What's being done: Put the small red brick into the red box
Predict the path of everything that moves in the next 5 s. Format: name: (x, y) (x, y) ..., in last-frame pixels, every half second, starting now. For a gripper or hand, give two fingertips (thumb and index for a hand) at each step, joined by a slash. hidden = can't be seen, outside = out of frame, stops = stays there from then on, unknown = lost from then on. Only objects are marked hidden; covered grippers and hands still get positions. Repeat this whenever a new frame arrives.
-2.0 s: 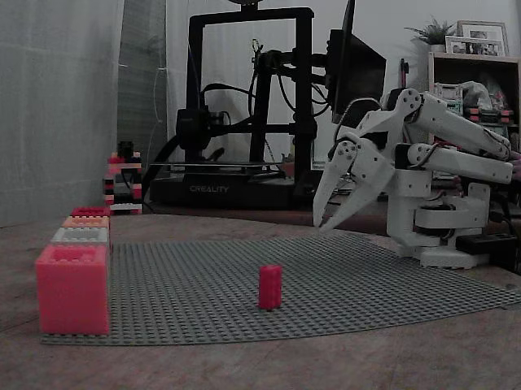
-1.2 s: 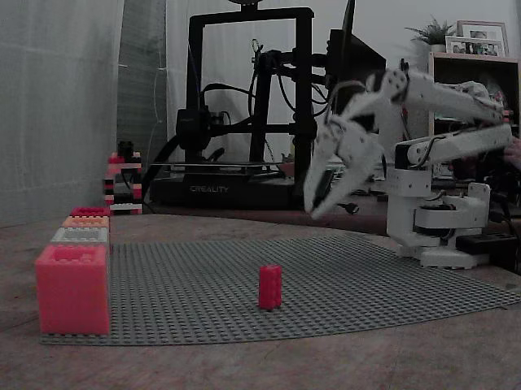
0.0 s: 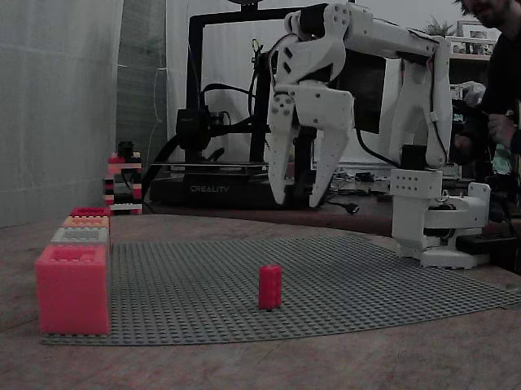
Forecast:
small red brick: (270, 287) (270, 287) (270, 287) (270, 287) (270, 287) (270, 287) (270, 287) (270, 287) (270, 287) (270, 287) (250, 270)
human hand on the left: (464, 140)/(457, 148) (464, 146)/(457, 154) (462, 150)/(456, 159) (462, 154)/(455, 163) (461, 156)/(455, 165) (460, 158)/(455, 167) stops
gripper: (309, 211)/(286, 208) (308, 218)/(278, 214) (315, 235)/(279, 231) (306, 258)/(268, 253) (306, 269)/(267, 264) (300, 283)/(262, 277) (285, 288)/(255, 282) (274, 288)/(251, 283) (281, 293)/(261, 289) (282, 295)/(272, 293) (272, 291)/(264, 289)

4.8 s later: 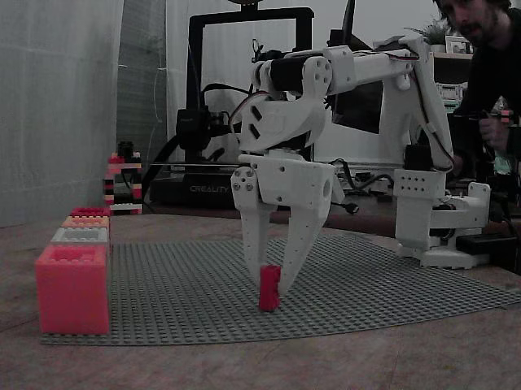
small red brick: (269, 288) (221, 245) (124, 150) (94, 150) (100, 176) hidden hidden hidden hidden hidden hidden
human hand on the left: (458, 162)/(453, 171) outside outside outside outside outside outside (436, 132)/(430, 141) (460, 144)/(453, 153) outside outside
human hand on the right: (484, 119)/(479, 126) (486, 116)/(480, 123) (479, 113)/(471, 122) (471, 115)/(462, 124) (467, 117)/(459, 126) (472, 115)/(464, 123) (479, 113)/(471, 120) (493, 117)/(485, 124) (513, 131)/(505, 139) (515, 142)/(508, 150) (517, 154)/(511, 161)
gripper: (279, 295)/(270, 294) (228, 255)/(220, 252) (118, 158)/(114, 154) (95, 155)/(93, 151) (102, 184)/(100, 180) (99, 194)/(95, 187) (99, 195)/(96, 189) (146, 166)/(146, 166) (265, 207)/(265, 207) (313, 227)/(313, 227) (323, 234)/(323, 234)

